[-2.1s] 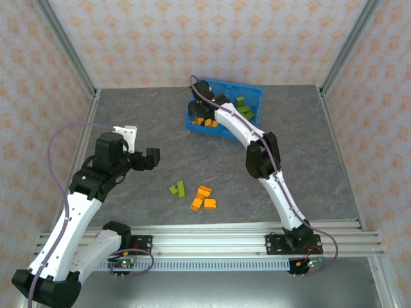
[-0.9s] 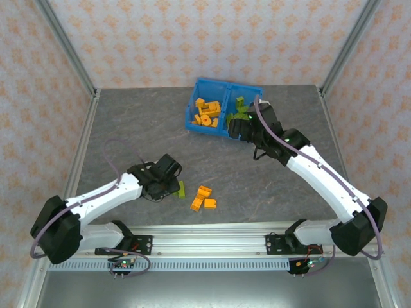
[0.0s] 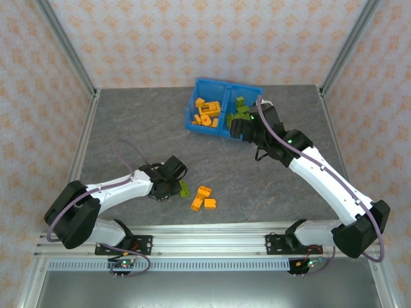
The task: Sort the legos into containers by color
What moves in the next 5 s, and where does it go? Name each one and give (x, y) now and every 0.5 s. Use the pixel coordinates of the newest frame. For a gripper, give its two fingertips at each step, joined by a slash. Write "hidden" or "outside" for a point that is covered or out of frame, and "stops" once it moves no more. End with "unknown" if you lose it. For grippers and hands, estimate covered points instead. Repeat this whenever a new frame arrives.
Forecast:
robot's left gripper: (168, 192)/(174, 190) (167, 185)/(171, 183) (196, 140)/(200, 139) (238, 108)/(241, 108) (230, 103)/(238, 104) (229, 87)/(240, 87) (171, 114)/(186, 113) (160, 184)/(176, 179) (175, 191)/(189, 187) (184, 183)/(188, 182) (215, 122)/(219, 122)
robot's right gripper: (236, 125)/(259, 128) (236, 125)/(259, 128) (248, 121)/(273, 126) (268, 125)/(293, 134) (274, 128)/(300, 138) (271, 132)/(296, 141) (252, 135)/(277, 141) (239, 137)/(263, 141) (239, 136)/(264, 141) (241, 135)/(266, 140) (244, 135)/(269, 140)

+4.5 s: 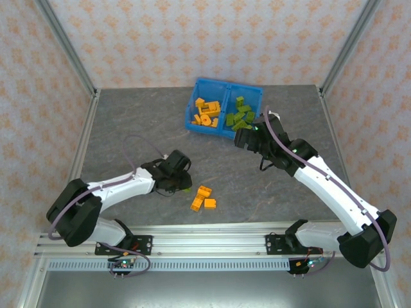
long green lego brick: (185, 185) hidden hidden hidden hidden hidden (232, 116) stops
orange lego brick: (204, 191) (204, 191) (204, 191) (204, 191) (204, 191) (204, 191) (204, 191) hidden (206, 185) (213, 190) (220, 198)
robot's left gripper: (184, 184)/(188, 183) (214, 123)/(219, 123) (230, 100)/(234, 101) (231, 95)/(239, 96) (227, 89)/(239, 89) (189, 100)/(208, 102) (141, 150)/(167, 149) (141, 157)/(167, 156) stops
robot's right gripper: (241, 135)/(266, 140) (244, 135)/(269, 140) (252, 137)/(277, 143) (256, 139)/(281, 145) (257, 144)/(282, 151) (225, 165)/(247, 164) (204, 193)/(222, 185) (208, 191)/(222, 184) (196, 182)/(216, 175) (202, 183)/(215, 179) (207, 183)/(217, 180)

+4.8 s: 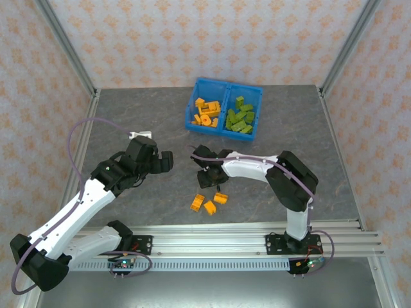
orange lego brick: (220, 198) hidden hidden hidden hidden hidden (201, 115) (198, 116) stops
square orange lego brick: (210, 208) (210, 212) (211, 215) (211, 218) stops
robot's left gripper: (142, 157)/(167, 156) (142, 157)/(167, 156) (145, 157)/(170, 156) (145, 157)/(170, 156) (144, 157)/(169, 156) (150, 151)/(173, 157) (159, 151)/(178, 170) (161, 153)/(179, 173) (153, 151)/(173, 170) (149, 150)/(170, 167) (147, 149)/(168, 166)
robot's right gripper: (205, 183)/(214, 180) (211, 183)/(233, 177) (220, 206)/(239, 198) (226, 203)/(236, 199) (221, 180)/(227, 179) (207, 108)/(214, 109) (198, 105)/(204, 106) (194, 103)/(206, 104) (219, 130)/(236, 131) (207, 205)/(230, 202) (204, 219)/(223, 214)

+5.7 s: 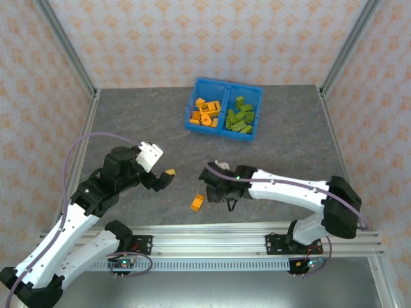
robot's left gripper: (152, 151)/(172, 170) (163, 156)/(179, 176) (158, 154)/(176, 173) (158, 153)/(176, 172) (159, 154)/(178, 171) (166, 164)/(188, 169) (189, 190)/(207, 198) (194, 199)/(203, 202) (204, 165)/(210, 167) (209, 98)/(215, 99) (208, 94)/(215, 95)
robot's right gripper: (213, 194)/(222, 193) (213, 125)/(222, 126) (201, 95)/(210, 97) (201, 90)/(210, 92) (199, 81)/(213, 84) (226, 76)/(251, 77) (249, 132)/(274, 133) (251, 137)/(275, 139) (251, 137)/(275, 139) (252, 135)/(276, 139) (256, 136)/(280, 140)

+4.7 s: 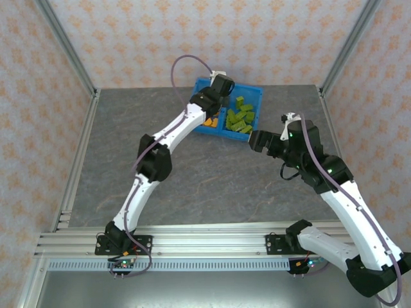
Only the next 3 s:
robot's left gripper: (214, 93)/(220, 93) (206, 92)/(215, 93) (202, 82)/(220, 82) (154, 121)/(179, 125) (125, 157)/(151, 156) (123, 155)/(147, 154) (117, 147)/(139, 144)
robot's right gripper: (254, 135)/(278, 139) (256, 136)/(279, 140) (257, 138)/(281, 143) (270, 137)/(295, 143) (284, 142)/(306, 148) stops

